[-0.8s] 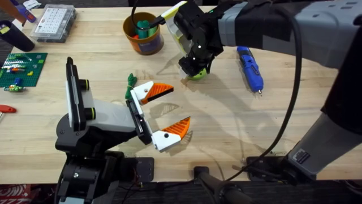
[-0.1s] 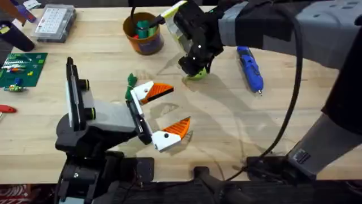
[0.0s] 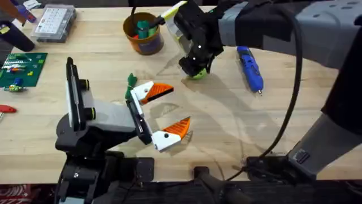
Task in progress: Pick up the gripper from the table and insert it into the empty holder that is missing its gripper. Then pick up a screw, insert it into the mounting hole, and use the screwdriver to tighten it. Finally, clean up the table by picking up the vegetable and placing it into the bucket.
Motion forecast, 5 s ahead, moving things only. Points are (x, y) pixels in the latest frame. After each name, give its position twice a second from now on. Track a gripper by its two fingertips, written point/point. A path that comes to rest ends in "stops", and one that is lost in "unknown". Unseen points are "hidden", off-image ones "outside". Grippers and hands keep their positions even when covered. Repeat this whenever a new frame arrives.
small black screw: hidden hidden (189, 67) (189, 67) (189, 67) (189, 67) (189, 67) (189, 67) (189, 67) (190, 61) (191, 51)
robot's right gripper: (188, 73)/(191, 71) (181, 80)/(199, 66) (175, 64)/(194, 50) (180, 62)/(191, 54) (184, 62)/(195, 55) (186, 63)/(193, 59) (187, 63)/(192, 60) (190, 61)/(190, 61) (190, 61)/(190, 61) (191, 59)/(191, 59) (190, 46)/(190, 46)

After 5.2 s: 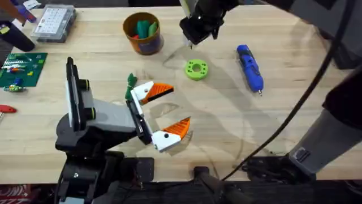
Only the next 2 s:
small black screw: (191, 47) (180, 43) hidden hidden hidden
robot's right gripper: (192, 43)/(192, 43) (180, 36)/(180, 36) (159, 47)/(159, 47) (138, 77)/(138, 77) (134, 86)/(134, 86)

